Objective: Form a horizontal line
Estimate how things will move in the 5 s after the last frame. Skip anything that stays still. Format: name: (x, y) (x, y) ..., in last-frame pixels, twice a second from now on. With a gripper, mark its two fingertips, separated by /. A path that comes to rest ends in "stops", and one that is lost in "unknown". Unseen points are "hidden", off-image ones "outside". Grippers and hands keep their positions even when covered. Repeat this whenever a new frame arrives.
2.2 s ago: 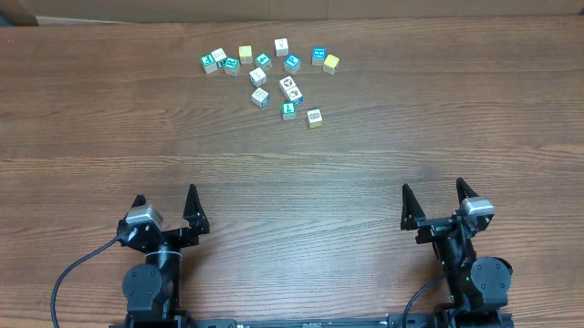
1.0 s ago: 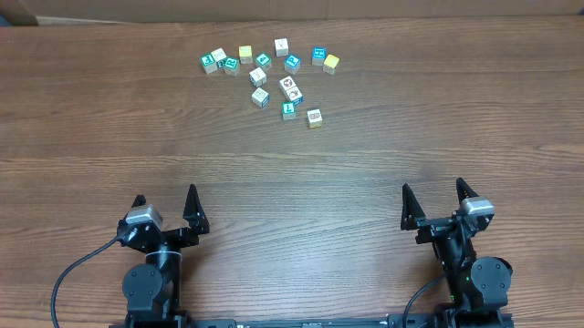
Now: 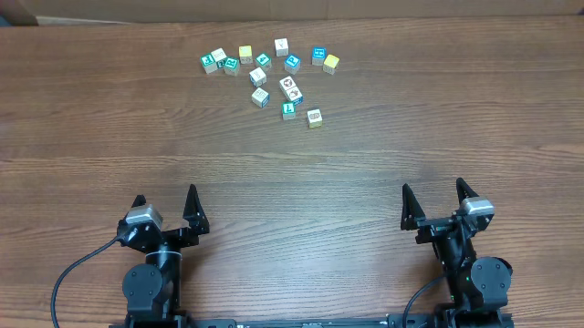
robot's left gripper: (144, 196)/(190, 187) (144, 196)/(190, 187) (144, 196)/(190, 187) (144, 196)/(190, 187) (144, 196)/(190, 187) (144, 196)/(190, 187) (144, 196)/(190, 187) (146, 190)/(194, 185) (109, 191)/(170, 192) (82, 159)/(156, 161) (104, 116)/(172, 115)

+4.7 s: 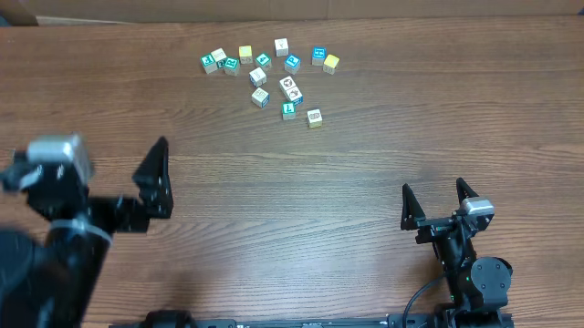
robot's left gripper: (86, 135)/(160, 137) (122, 105)/(184, 103) (169, 103)/(169, 103) (177, 107)/(177, 107) (175, 111)/(175, 111) (173, 113)/(185, 109) (160, 114)/(197, 102) (158, 106)/(199, 92) (188, 87)/(196, 85) (210, 61)/(232, 59) (217, 61)/(239, 59)

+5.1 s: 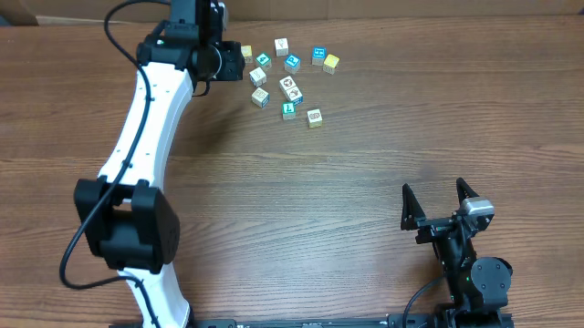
robot's left gripper: (219, 64)/(241, 63) (218, 58)/(248, 59) (241, 84)/(268, 89) (244, 84)/(270, 92) (247, 87)/(268, 93) (248, 87)/(268, 93) (252, 94)/(267, 99) (255, 90)/(267, 94) (250, 91)/(263, 93) (242, 76)/(260, 79) (249, 87)/(271, 91)

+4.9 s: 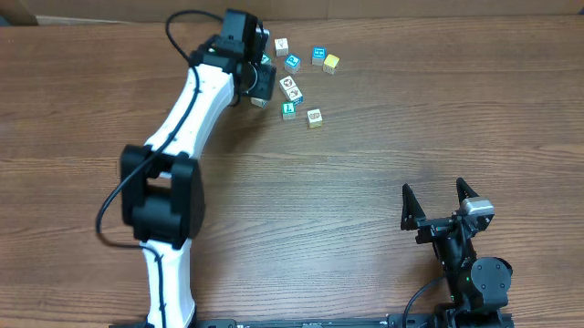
robot's left gripper: (248, 81)/(271, 85) (251, 90)/(269, 93) (250, 92)/(269, 96) (252, 90)/(269, 93) (254, 92)/(266, 94) (255, 94)/(263, 96) (240, 78)/(249, 78) (253, 120)/(262, 119) (272, 143)/(280, 142) (271, 147)/(278, 146) (271, 149)/(278, 149)

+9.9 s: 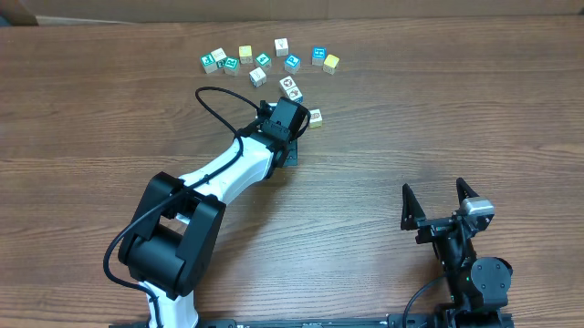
robot's left gripper: (270, 149)/(278, 149) (271, 149)/(278, 149) (270, 150)/(282, 150) (265, 150)/(289, 150) (260, 154)/(289, 154) (258, 121)/(289, 119) (214, 102)/(246, 95) (170, 112)/(211, 97) stops

